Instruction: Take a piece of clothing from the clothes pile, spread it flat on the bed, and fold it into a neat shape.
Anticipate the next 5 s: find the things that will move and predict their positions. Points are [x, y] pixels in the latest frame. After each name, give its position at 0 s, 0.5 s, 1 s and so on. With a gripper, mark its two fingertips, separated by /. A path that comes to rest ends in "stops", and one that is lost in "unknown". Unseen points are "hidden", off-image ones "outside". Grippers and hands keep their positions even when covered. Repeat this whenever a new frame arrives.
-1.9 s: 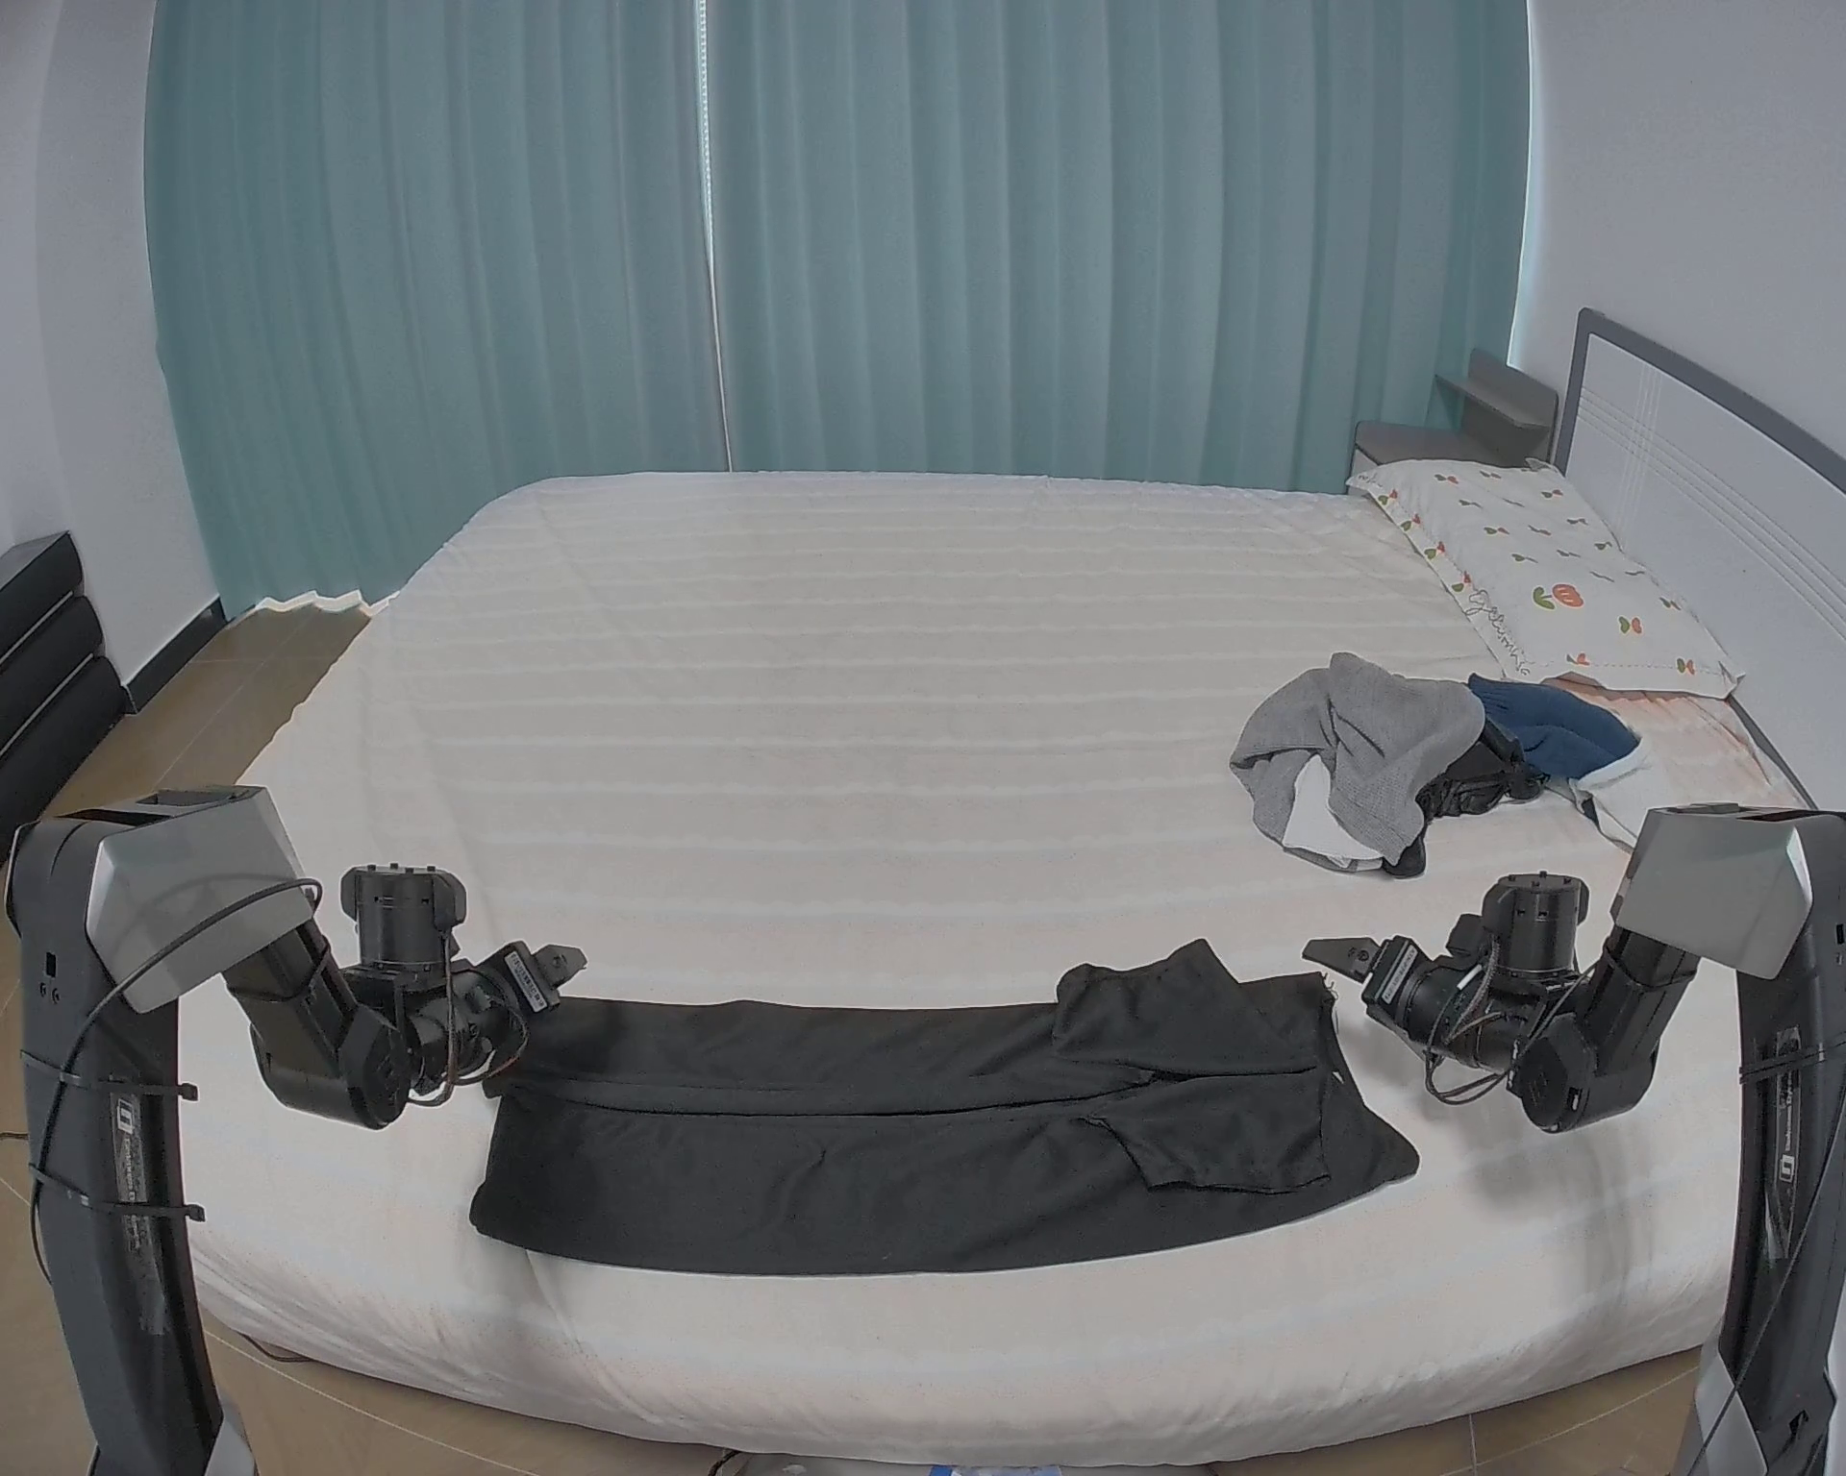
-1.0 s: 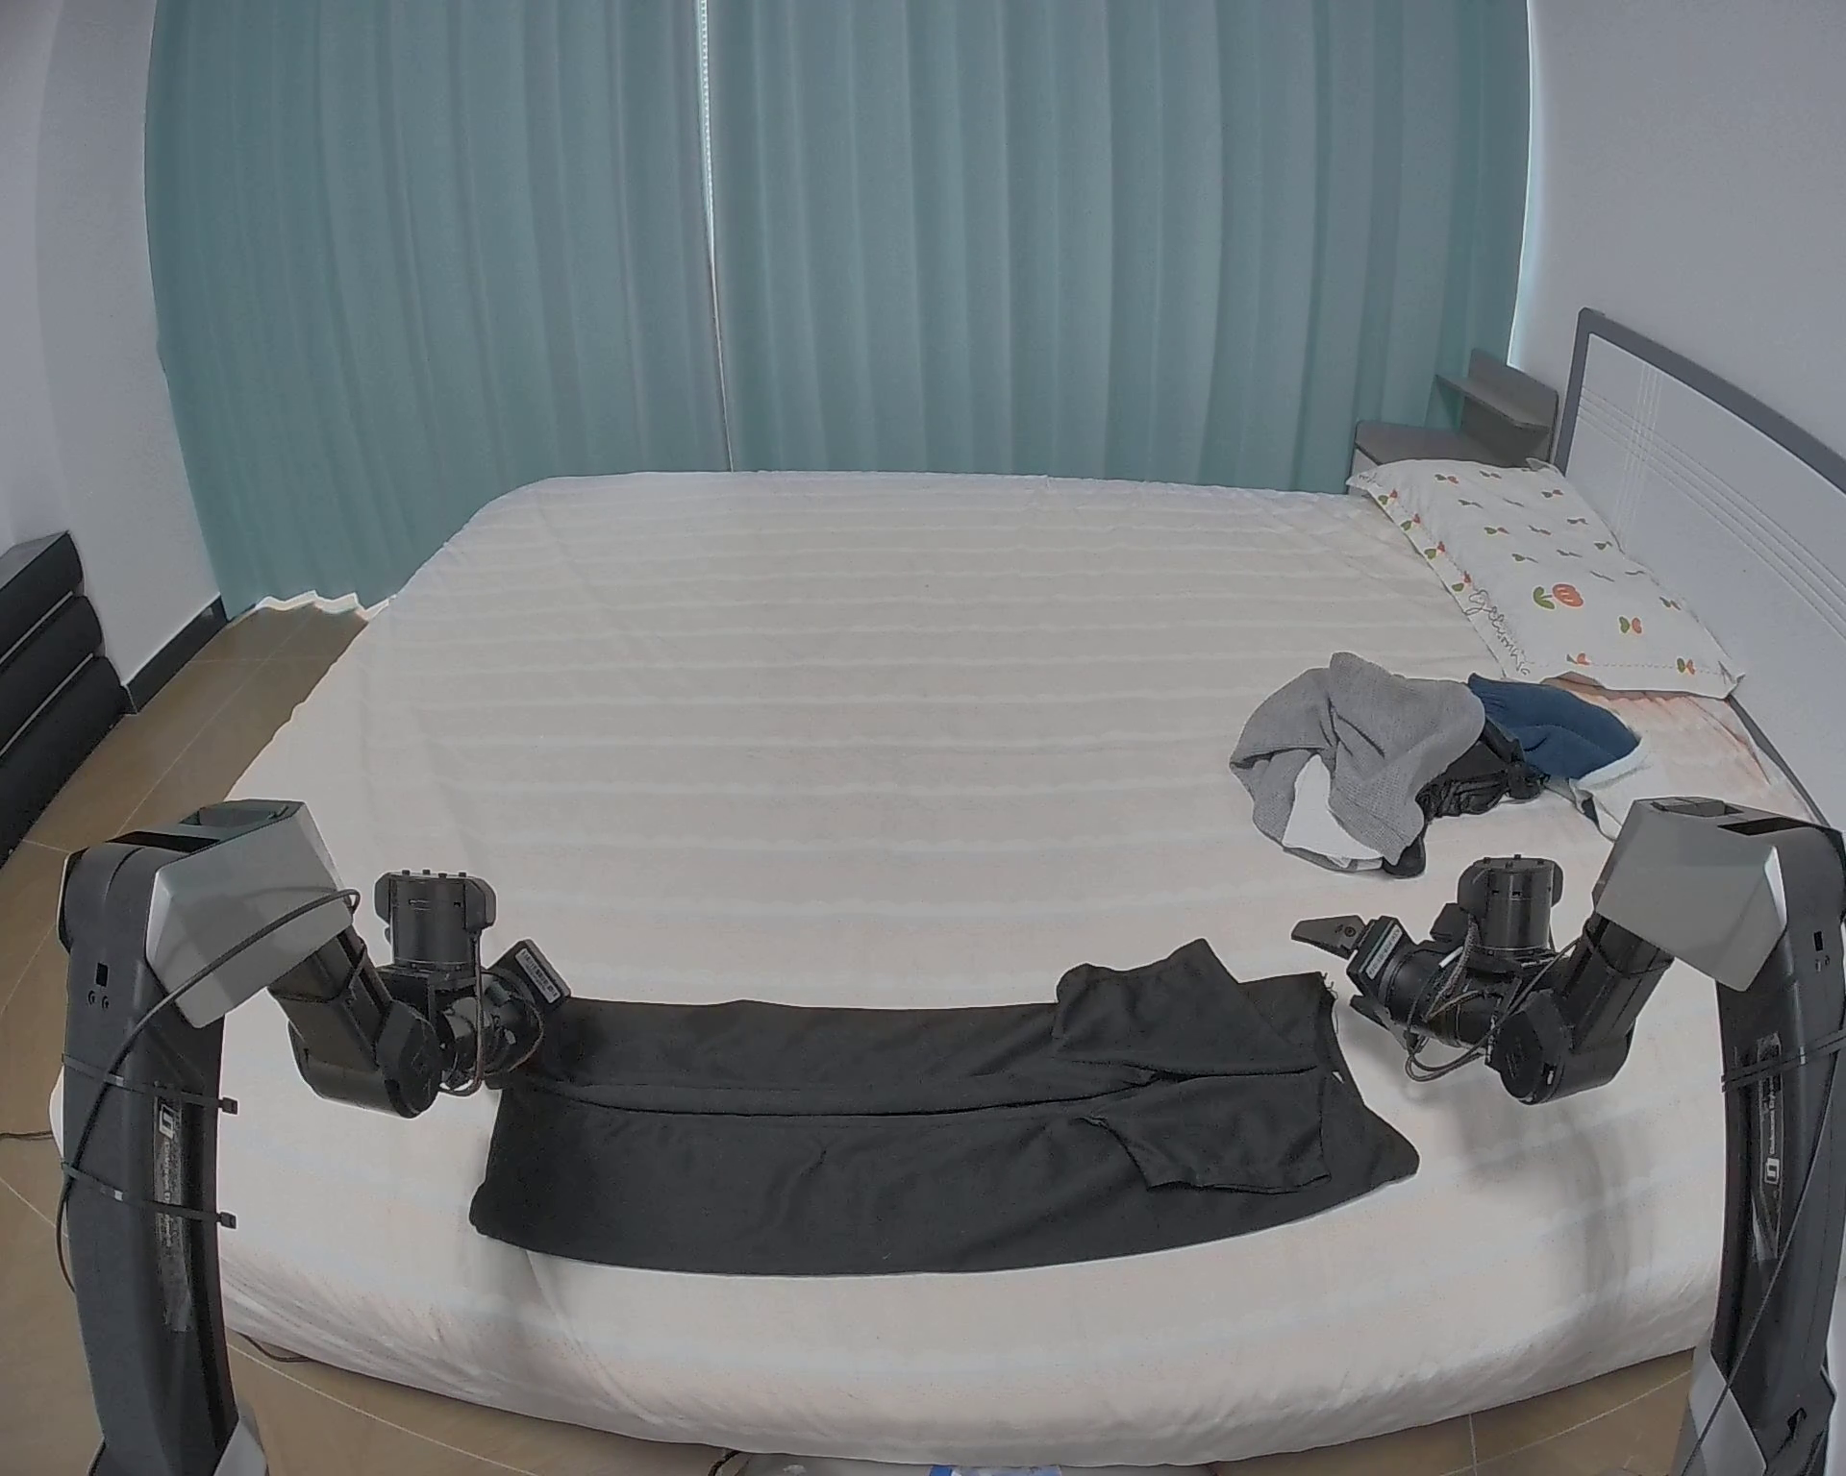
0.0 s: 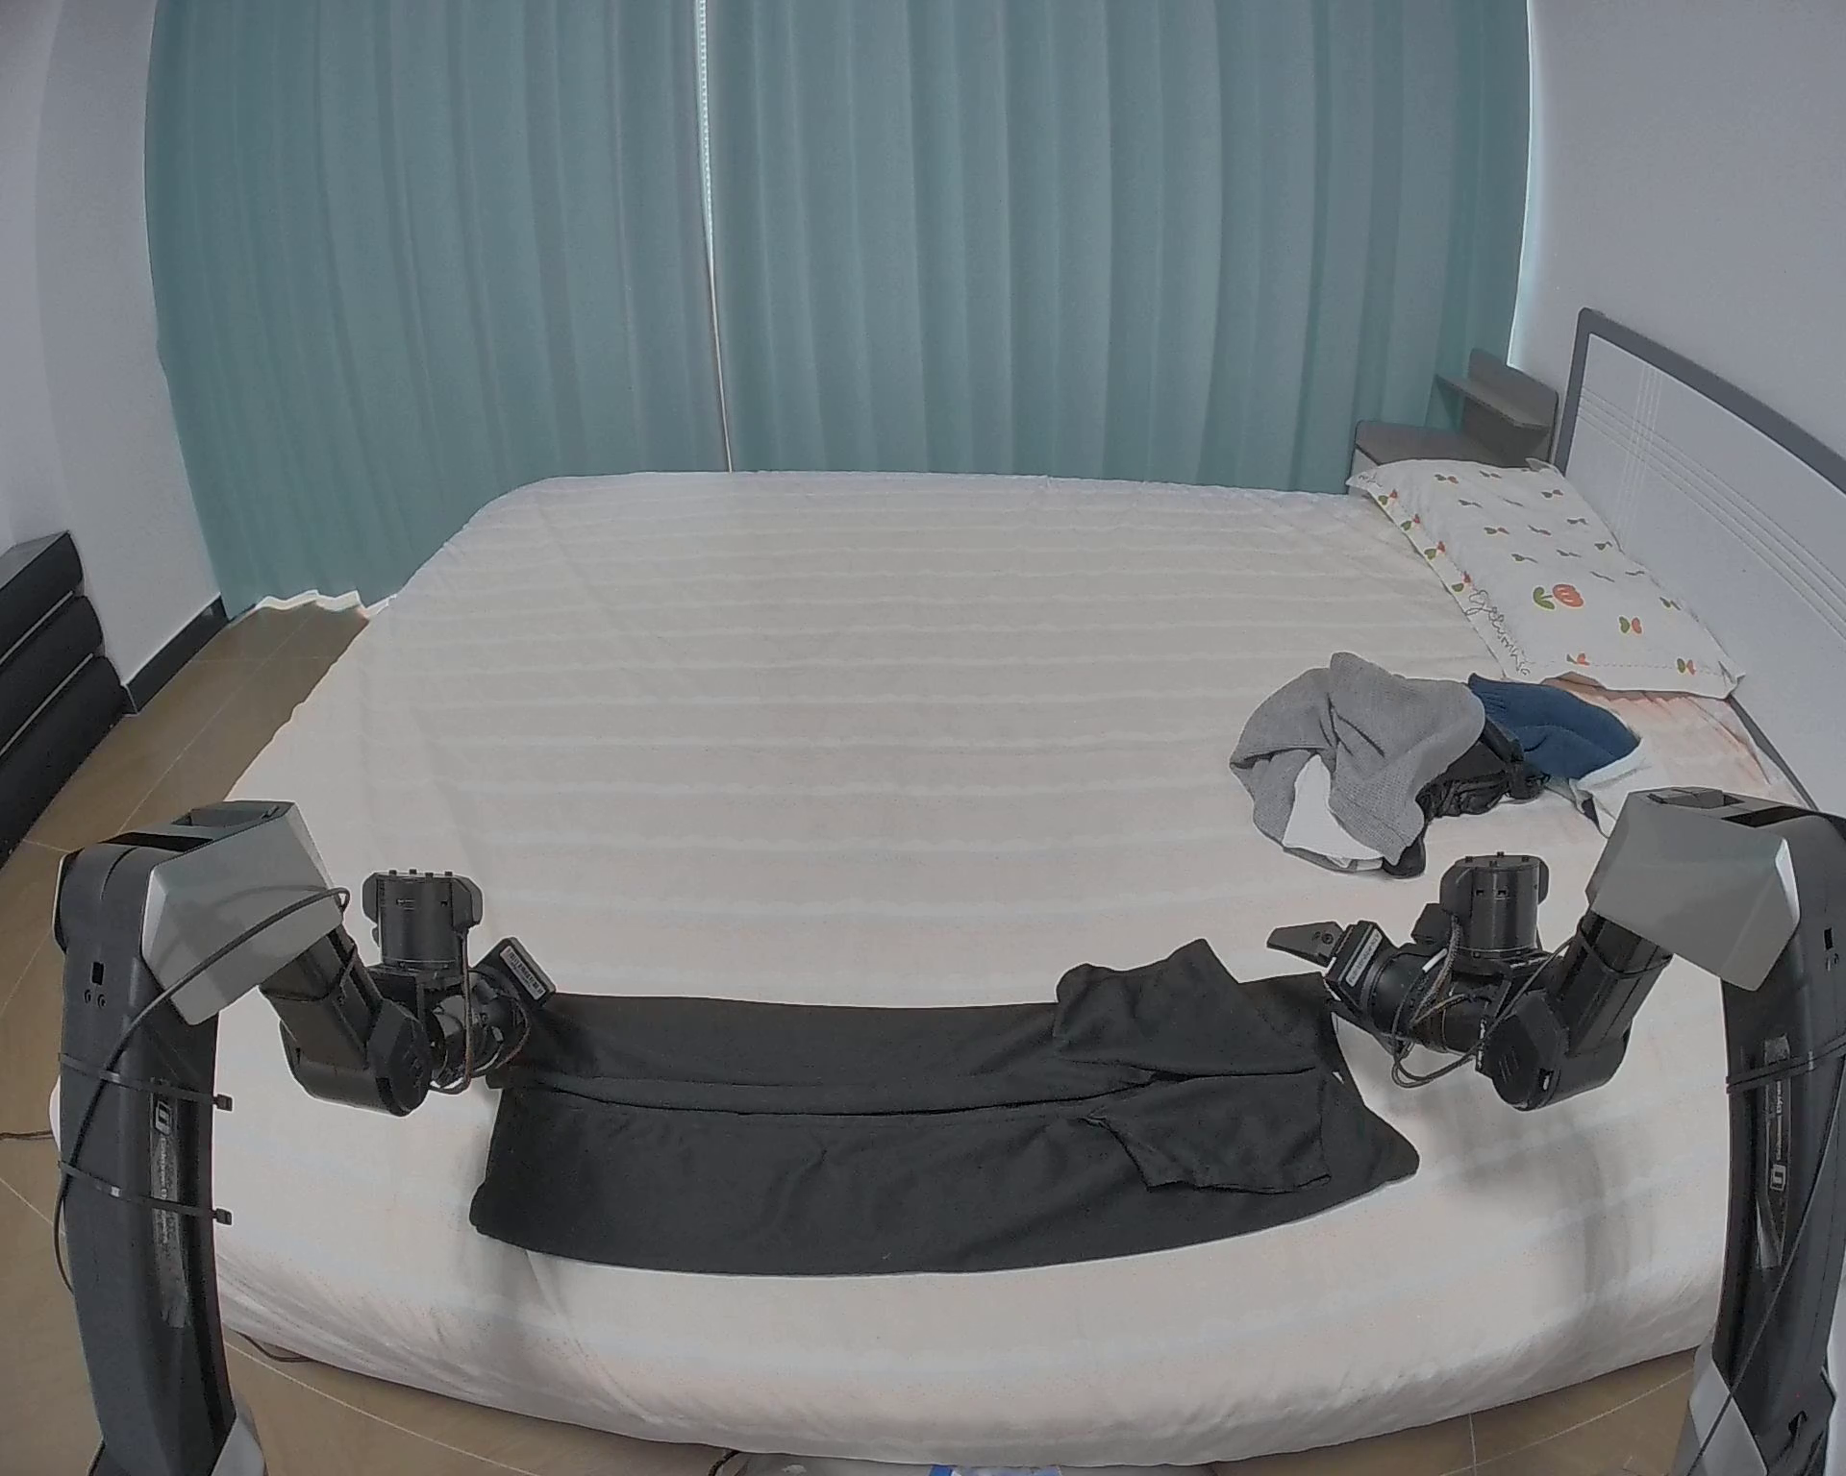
black garment: [932, 1121] [932, 1121] [932, 1121] [932, 1121] [932, 1105] [932, 1078] [932, 1051] stops
robot's left gripper: [520, 994]/[524, 990] [520, 994]/[524, 990] [519, 996]/[523, 992] [494, 1018]/[546, 969] [448, 977]/[523, 900] [469, 1095]/[536, 1001] [479, 1147]/[550, 1055] [500, 1152]/[584, 1077] [543, 1115]/[551, 1108] stops
robot's right gripper: [1279, 926]/[1340, 993] [1292, 956]/[1313, 977] [1318, 960]/[1321, 963] [1301, 940]/[1343, 983] [1331, 890]/[1389, 963] [1353, 983]/[1409, 1063] [1328, 1038]/[1378, 1126] [1298, 1069]/[1353, 1149] [1294, 1074]/[1356, 1152] [1268, 1061]/[1339, 1132] [1244, 1036]/[1315, 1106]

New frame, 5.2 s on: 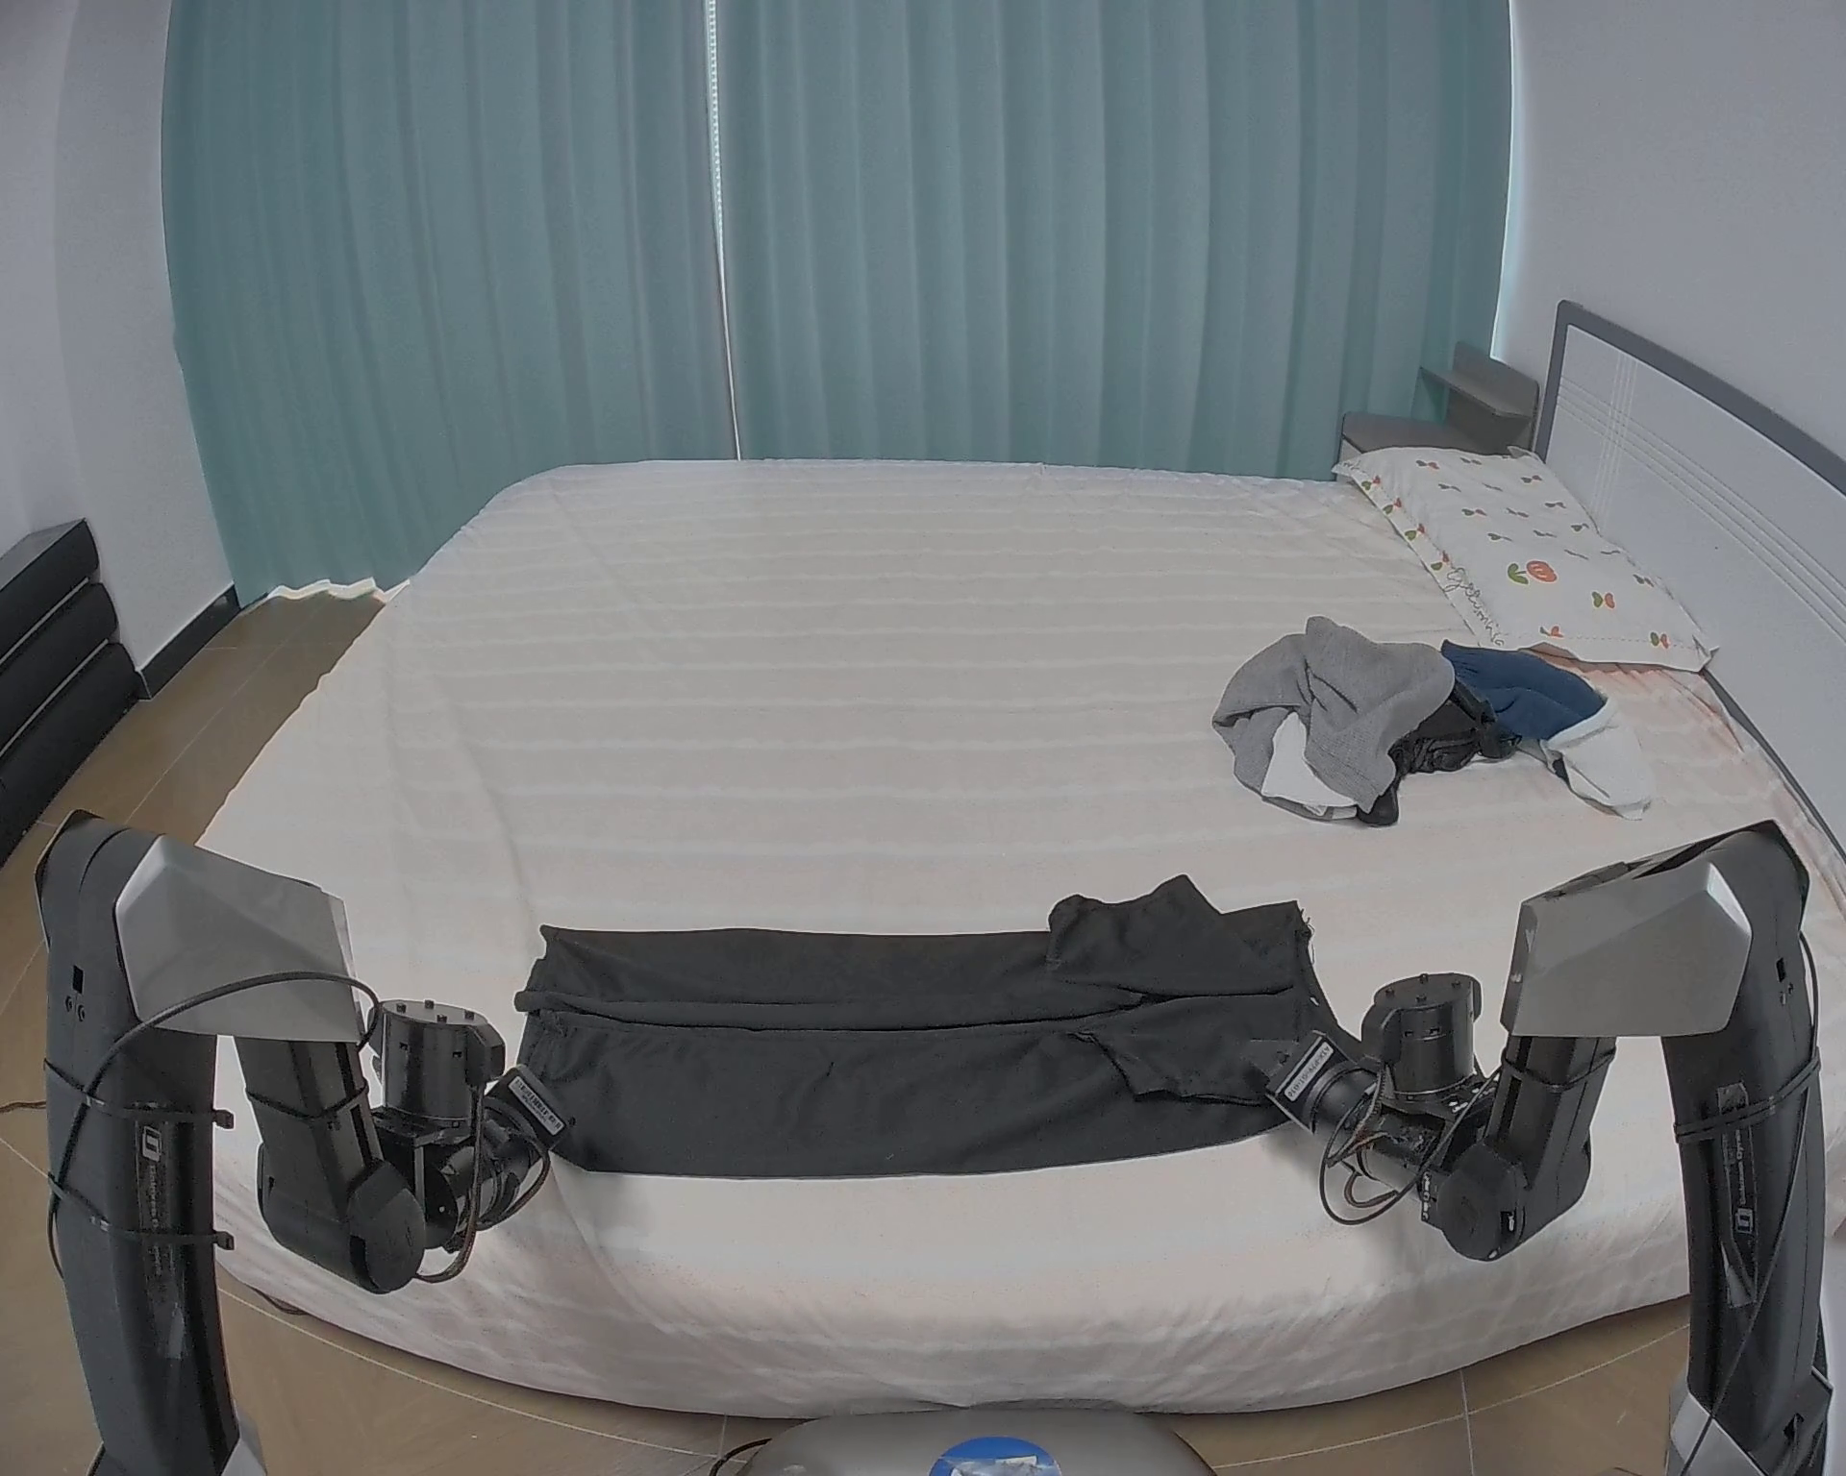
black garment: [932, 1041] [932, 1044] [937, 1067] [940, 1071] stops
robot's left gripper: [535, 1120]/[540, 1116] [516, 1115]/[521, 1110] [490, 1142]/[495, 1138] [468, 1208]/[533, 1160] [474, 1205]/[547, 1121] [482, 1174]/[548, 1086] stops
robot's right gripper: [1253, 1036]/[1307, 1089] [1297, 1077]/[1301, 1081] [1318, 1131]/[1323, 1134] [1314, 1152]/[1343, 1169] [1317, 1043]/[1398, 1111] [1205, 1084]/[1276, 1167] [1178, 1103]/[1255, 1180] [1141, 1067]/[1217, 1145] [1074, 1072]/[1165, 1139] [1070, 1093]/[1167, 1154] [1122, 1129]/[1133, 1136]

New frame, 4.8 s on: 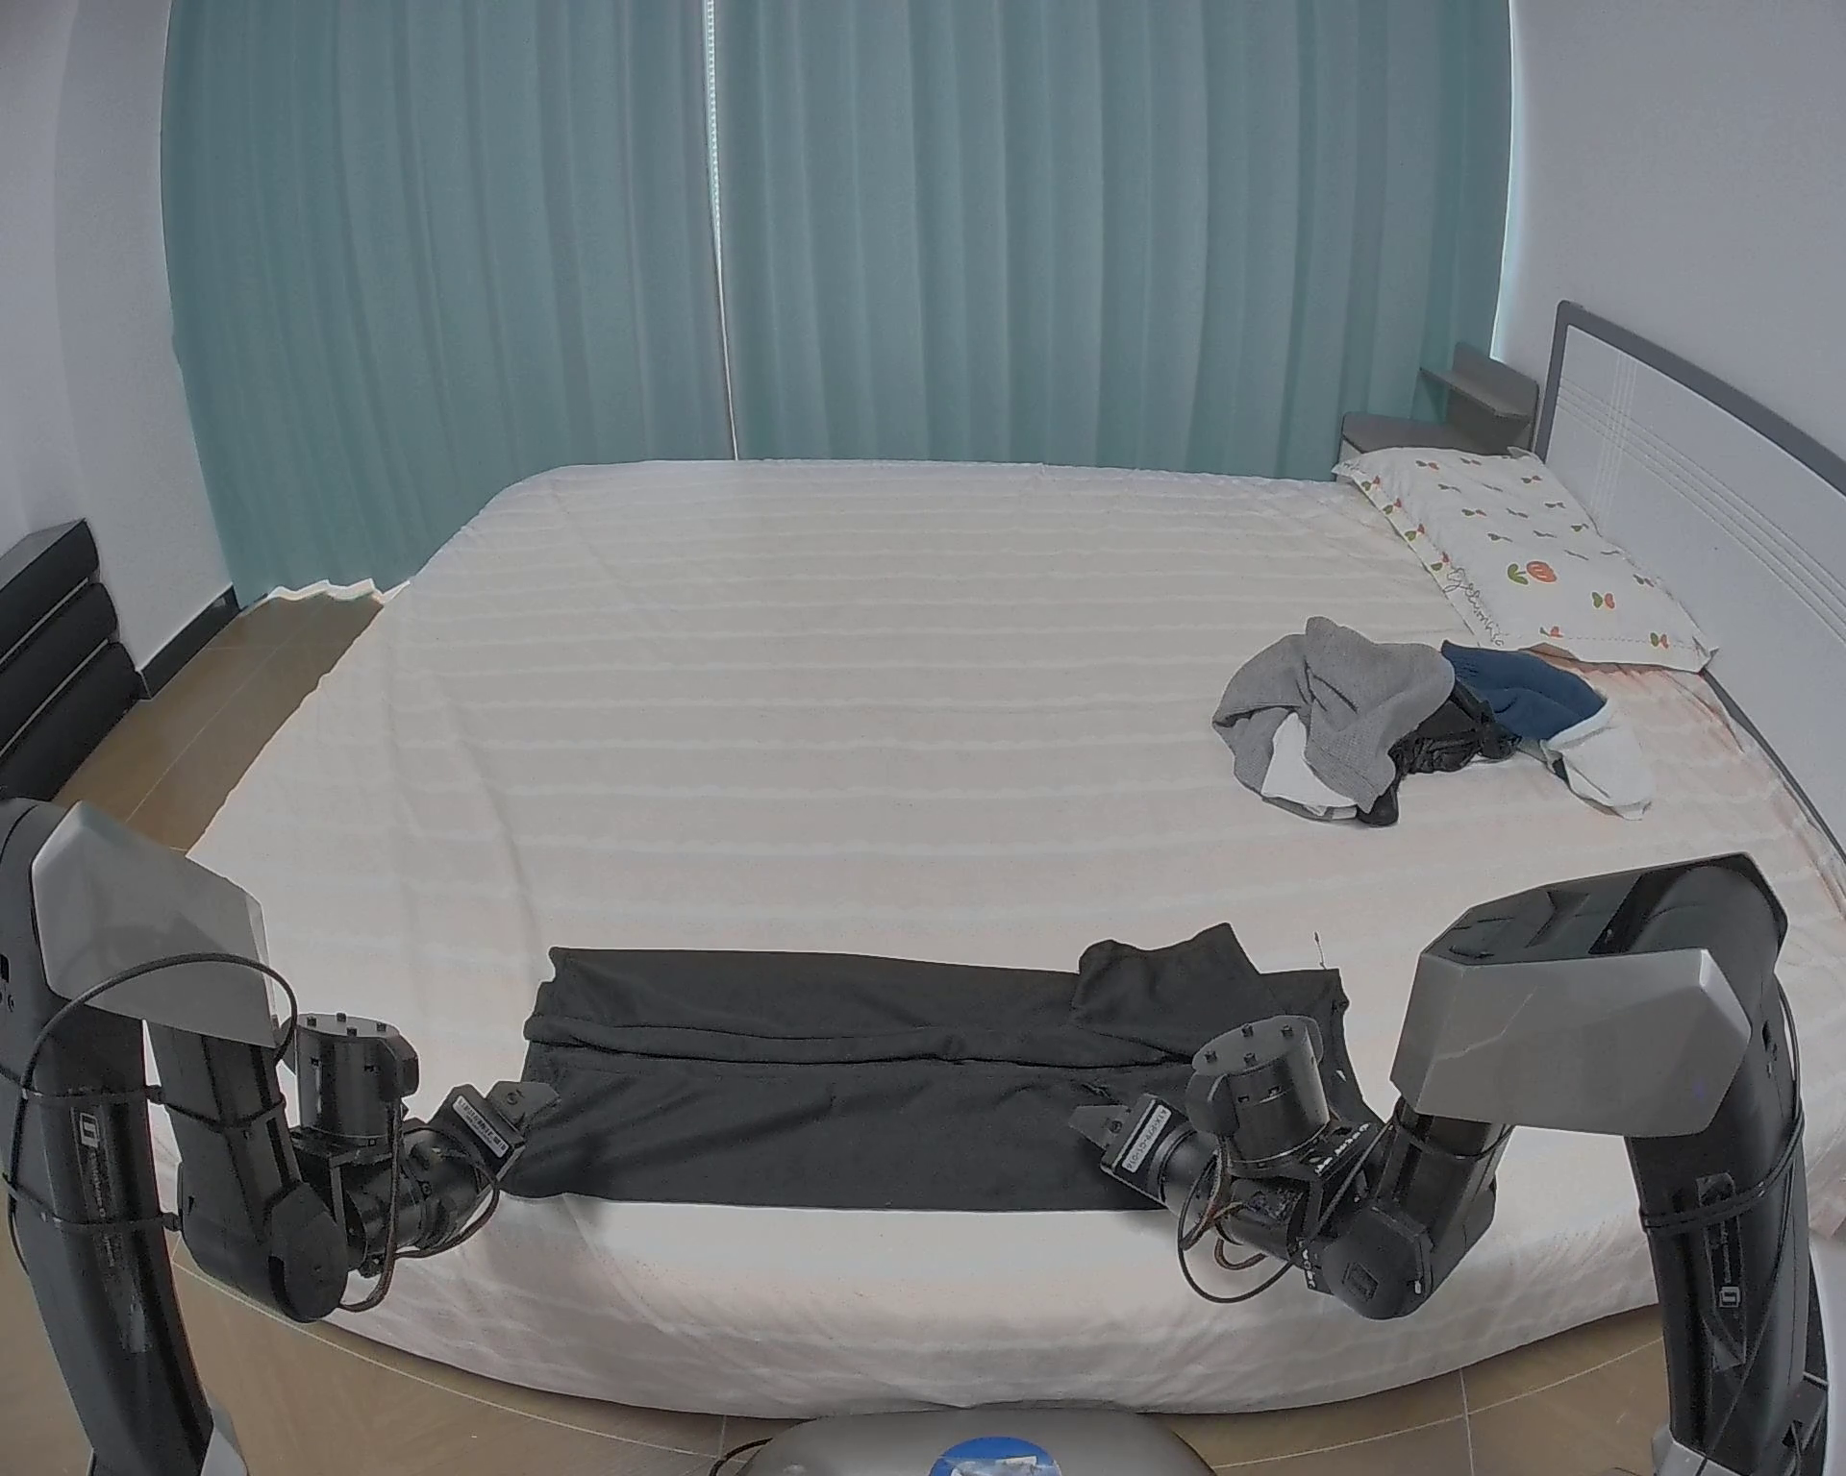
robot's left gripper: [481, 1185]/[550, 1098] [482, 1186]/[550, 1099] [482, 1187]/[550, 1100] [482, 1184]/[550, 1097] [483, 1187]/[552, 1100] [486, 1187]/[555, 1100] [486, 1186]/[555, 1100] [481, 1165]/[547, 1076] [488, 1062]/[553, 968] [509, 1014]/[588, 939] [541, 1019]/[562, 1001]
robot's right gripper: [1083, 1100]/[1159, 1149] [1138, 1154]/[1143, 1157] [1188, 1093]/[1210, 1110] [1218, 936]/[1300, 997] [1211, 923]/[1291, 972] [1244, 964]/[1275, 983] [1283, 989]/[1287, 992] [1309, 1008]/[1313, 1010] [1306, 1020]/[1310, 1022] stops

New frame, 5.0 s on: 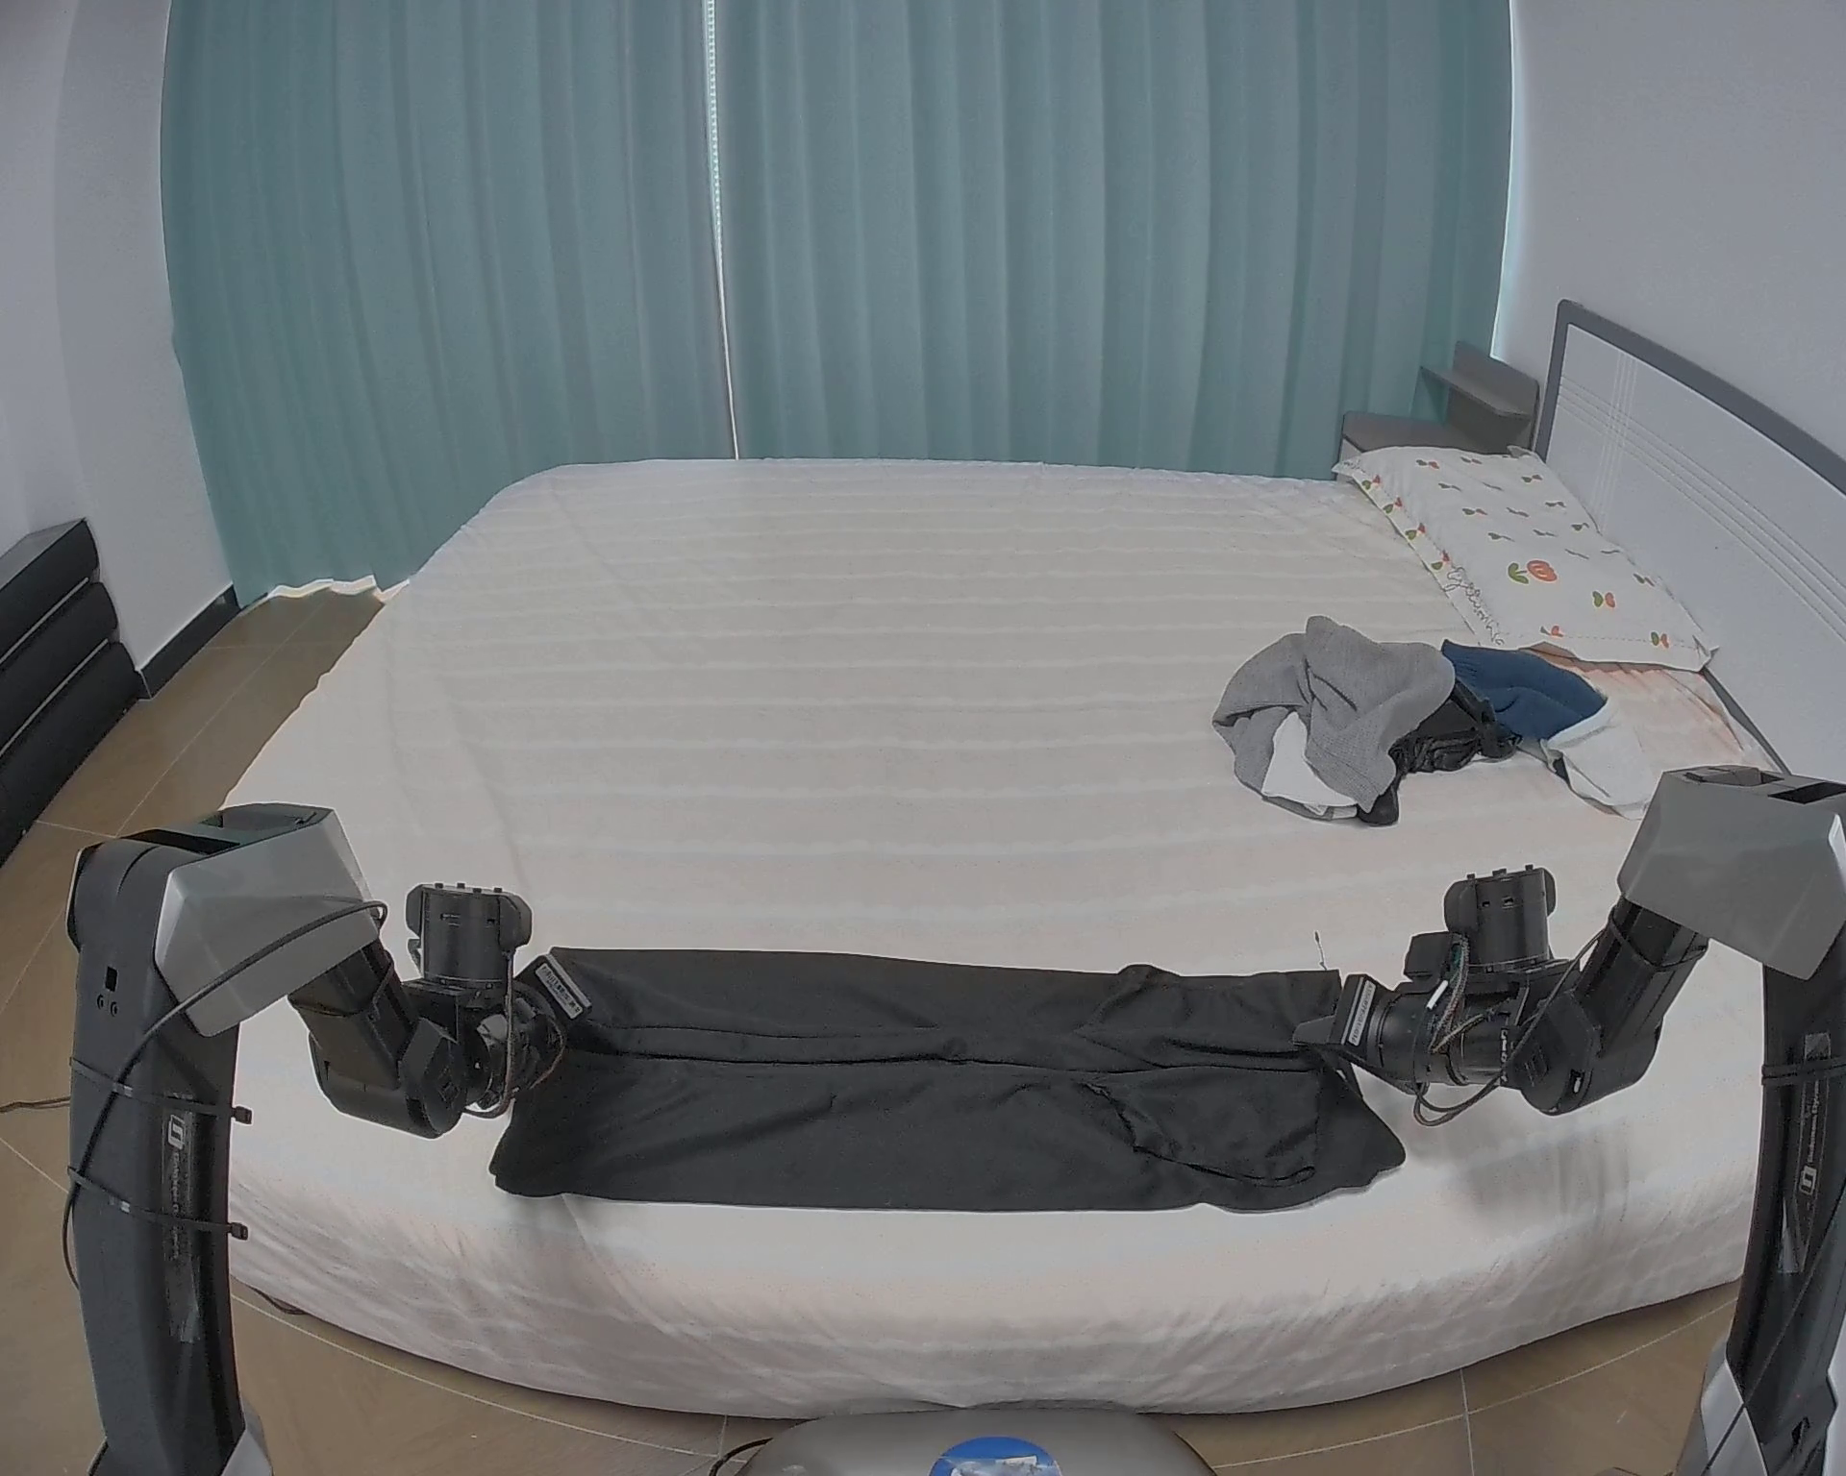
robot's left gripper: [541, 1019]/[562, 1001] [529, 1030]/[533, 1026] [524, 1035]/[529, 1031] [524, 1037]/[528, 1033] [524, 1038]/[528, 1034] [524, 1038]/[528, 1034] [524, 1036]/[528, 1032] [524, 1035]/[528, 1031] [524, 1035]/[528, 1031] [523, 1020]/[528, 1015] [496, 1053]/[552, 994]
robot's right gripper: [1300, 1022]/[1304, 1025] [1304, 1026]/[1308, 1028] [1311, 1053]/[1315, 1055] [1275, 1011]/[1355, 1045] [1268, 942]/[1338, 1001] [1250, 963]/[1295, 1003] [1273, 965]/[1277, 969] [1268, 977]/[1272, 980] [1264, 967]/[1288, 986] [1276, 913]/[1335, 980] [1287, 909]/[1344, 980]

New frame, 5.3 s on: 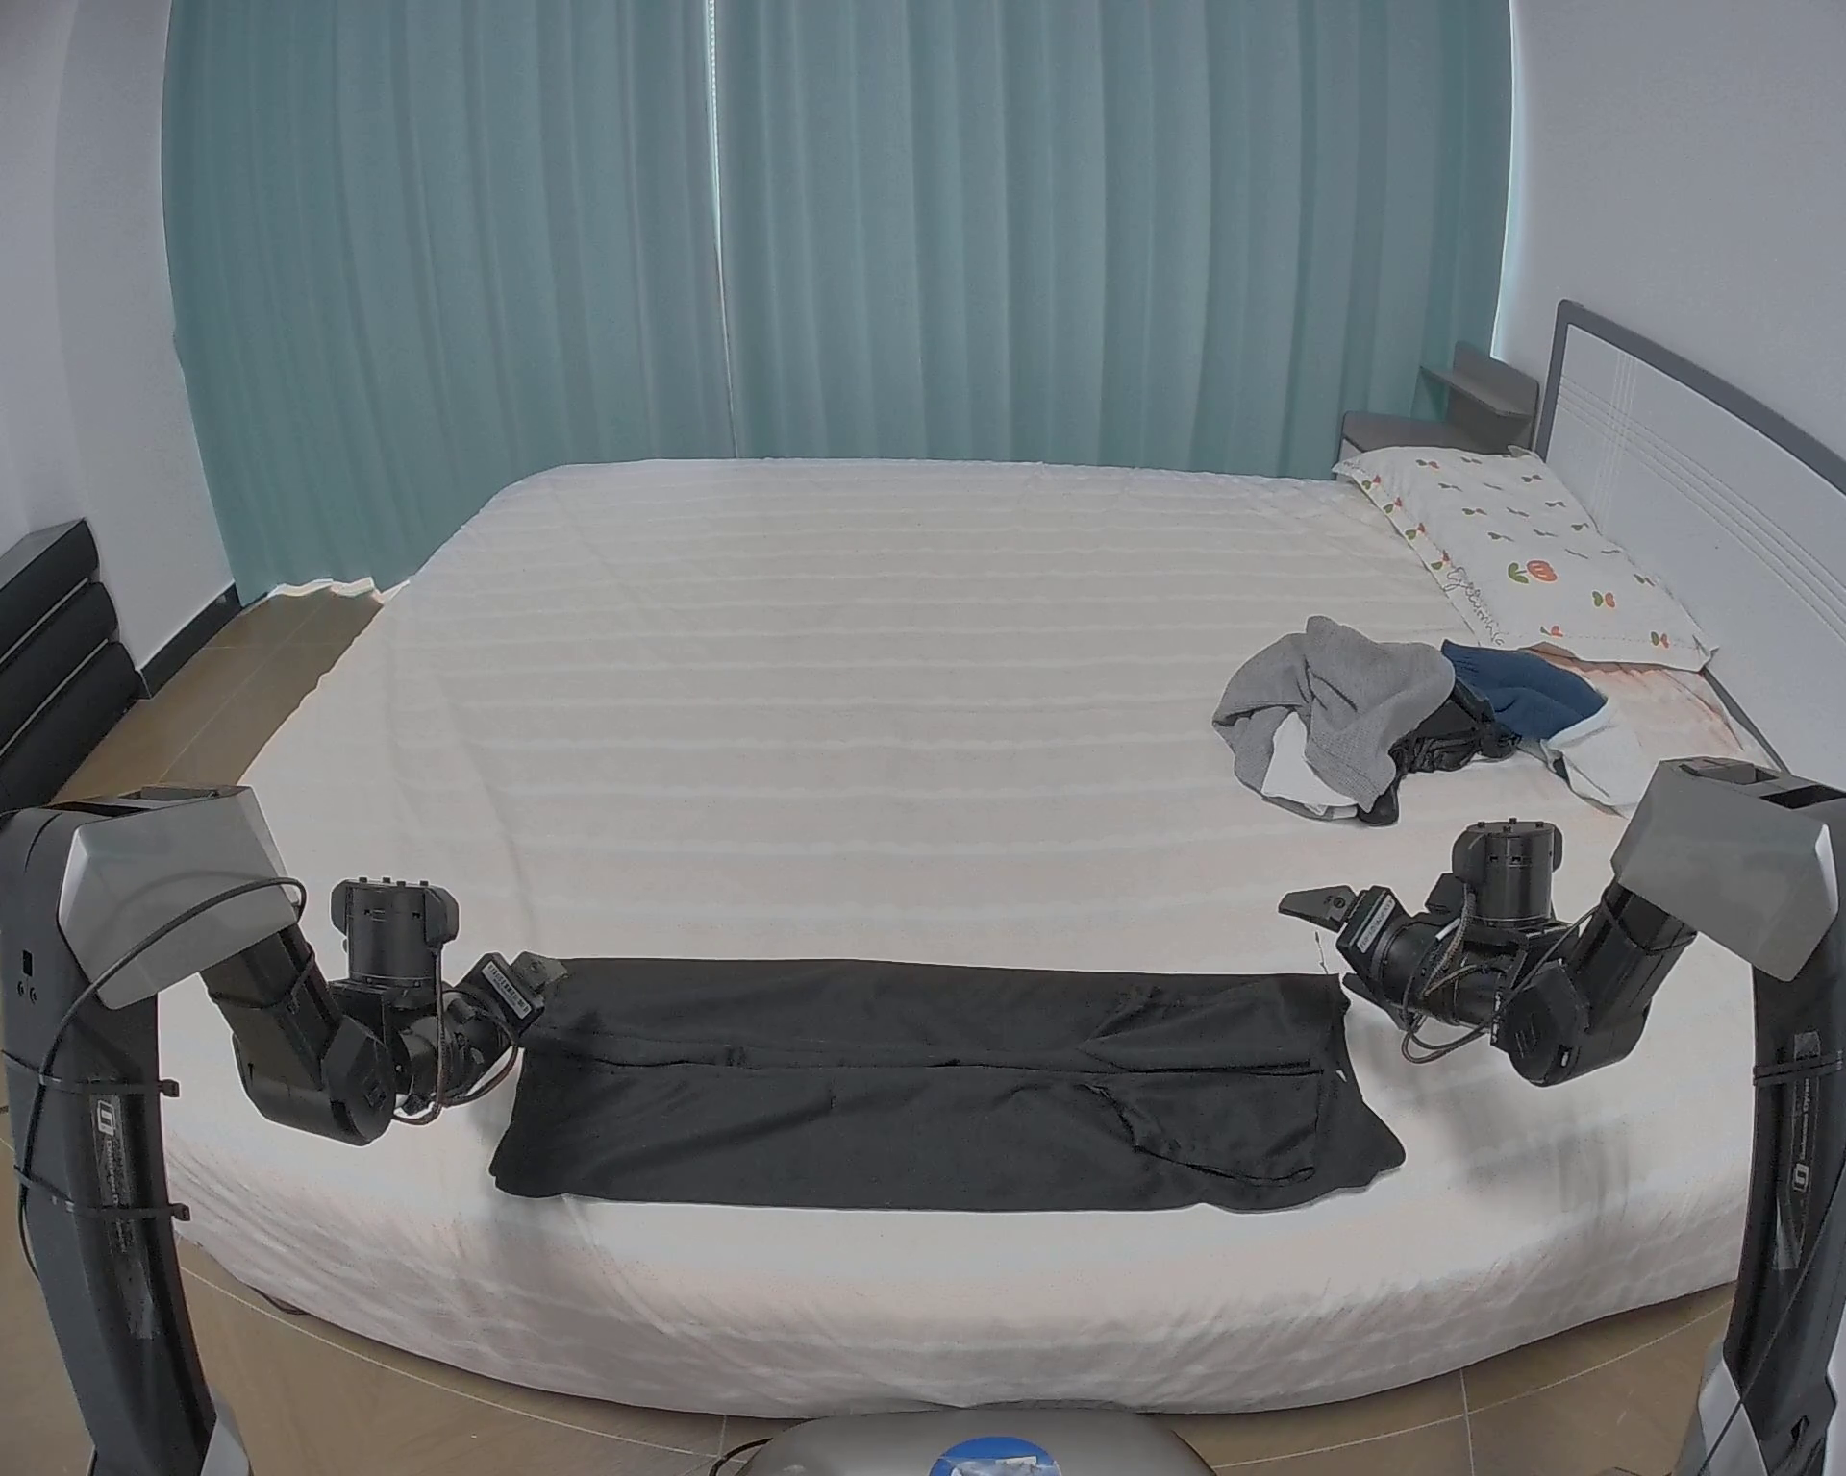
black garment: [943, 1087] [943, 1087] [943, 1087] [943, 1087] [943, 1087] [943, 1061] [936, 1050] [888, 1052] [838, 1057] [775, 1058] [702, 1063]
robot's left gripper: [485, 1055]/[559, 976] [491, 1027]/[585, 977] [536, 1035]/[630, 993] [566, 1043]/[594, 1031] [569, 1037]/[576, 1034] [569, 1016]/[576, 1012] [582, 988]/[588, 983] [602, 971]/[609, 965] [644, 949]/[651, 943] [759, 919]/[767, 912] [818, 950]/[827, 944]
robot's right gripper: [1289, 894]/[1349, 968] [1341, 954]/[1389, 1040] [1341, 1007]/[1383, 1092] [1333, 1026]/[1378, 1109] stops

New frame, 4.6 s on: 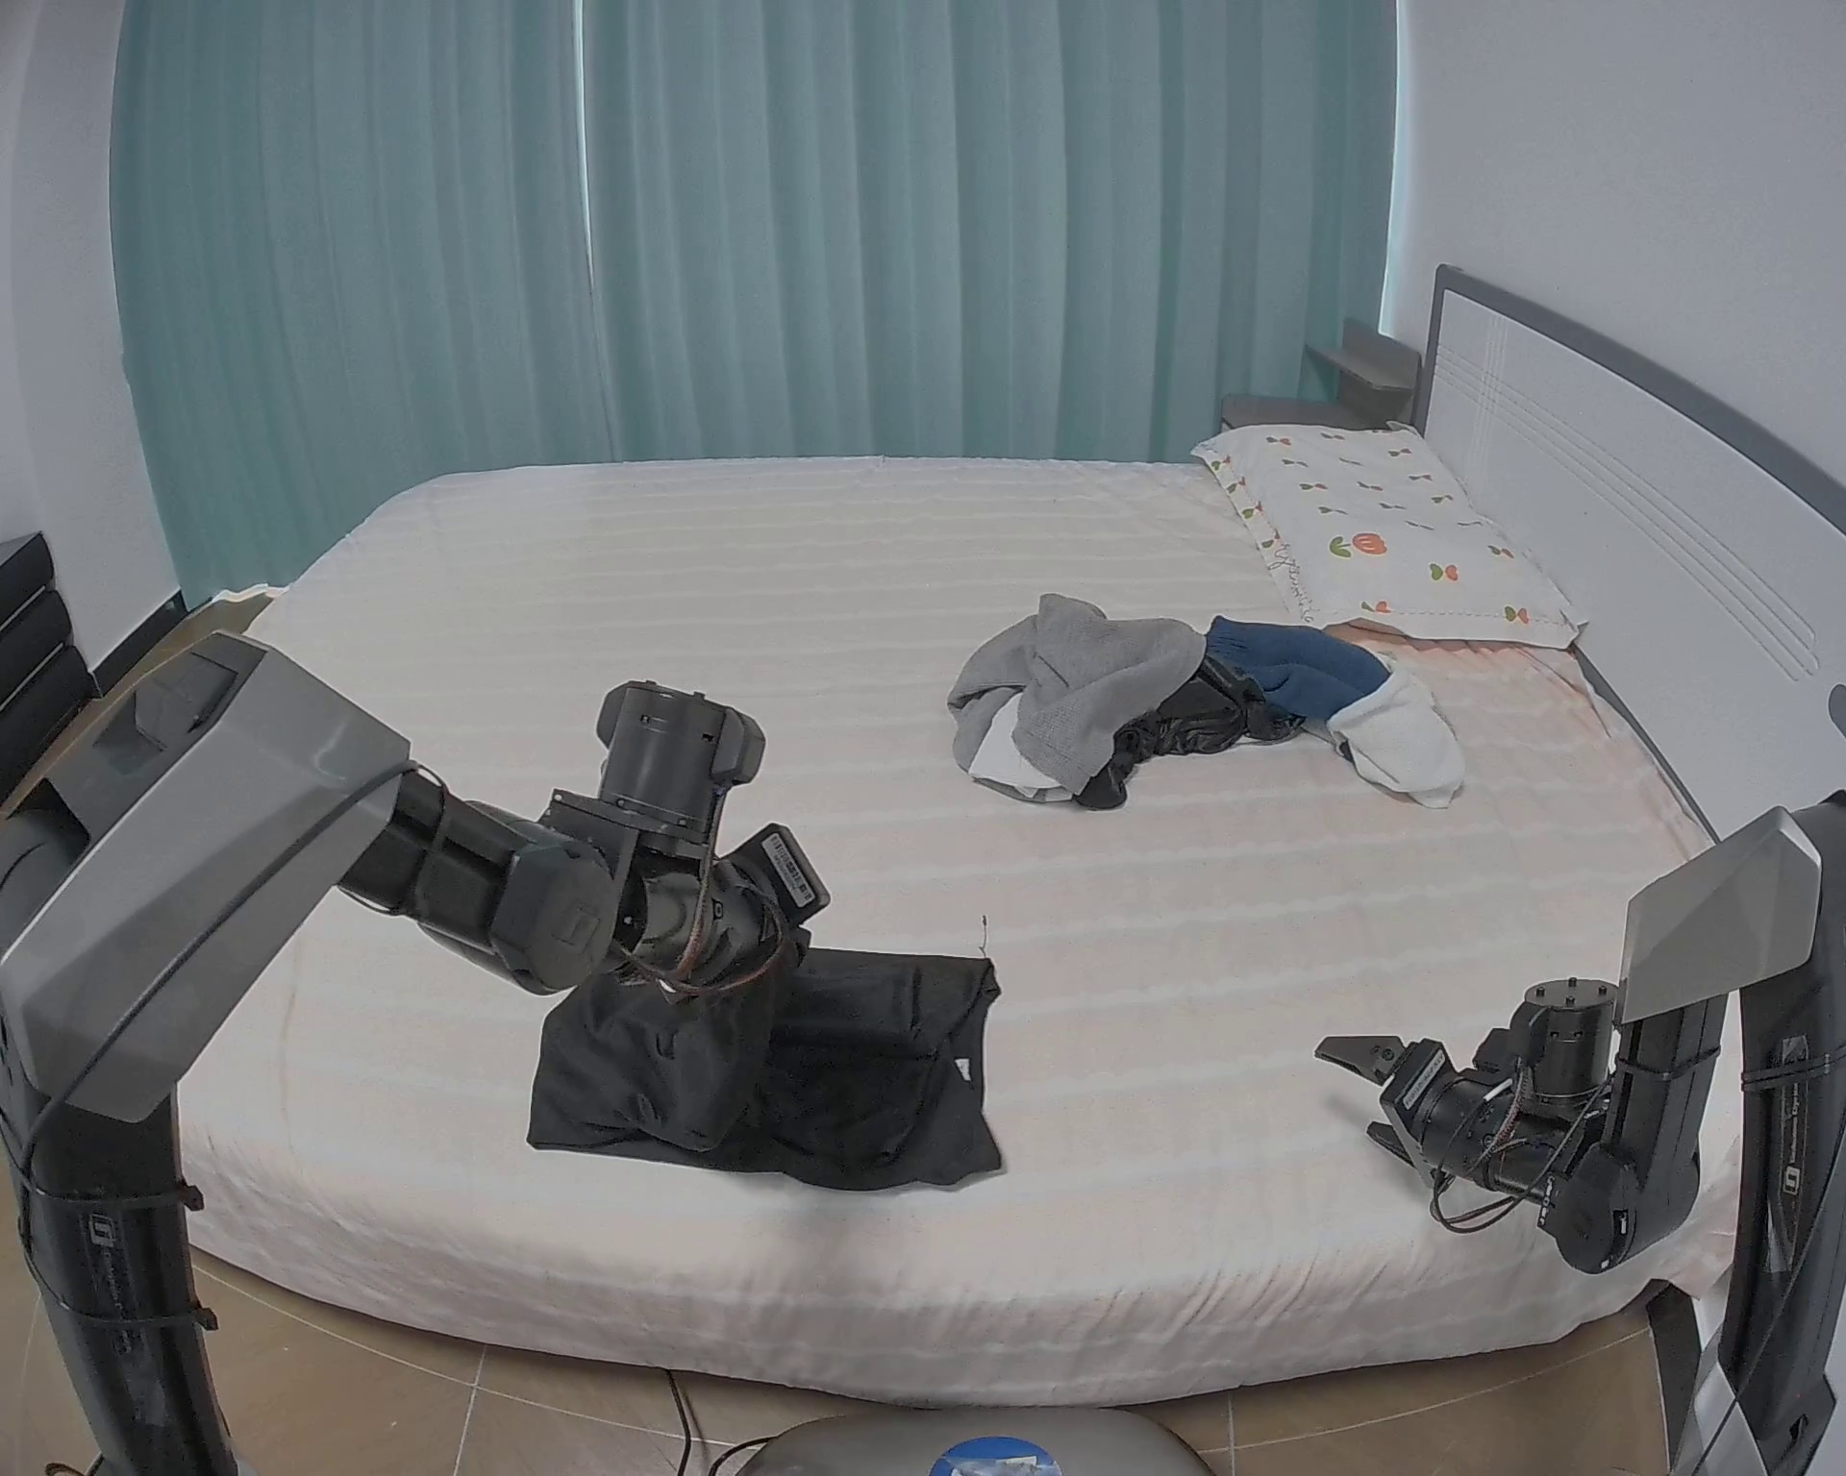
black garment: [761, 1058] [687, 1064] [701, 1075] [707, 1077] [758, 1079] [838, 1081] [943, 1084] [1033, 1088] stops
robot's left gripper: [777, 922]/[786, 916] [827, 959]/[836, 952] [799, 1019]/[875, 958] [661, 1017]/[752, 922] [576, 1014]/[624, 895] [568, 1029]/[615, 913] [567, 1032]/[614, 916] stops
robot's right gripper: [1329, 1035]/[1376, 1114] [1325, 1041]/[1373, 1119] [1323, 1044]/[1373, 1121] [1322, 1046]/[1373, 1123] [1323, 1047]/[1373, 1124] [1320, 1056]/[1373, 1130] [1316, 1052]/[1374, 1121] [1219, 1042]/[1313, 1079] [1170, 1097]/[1281, 1117] [1152, 1107]/[1269, 1116] [1238, 1119]/[1356, 1121]

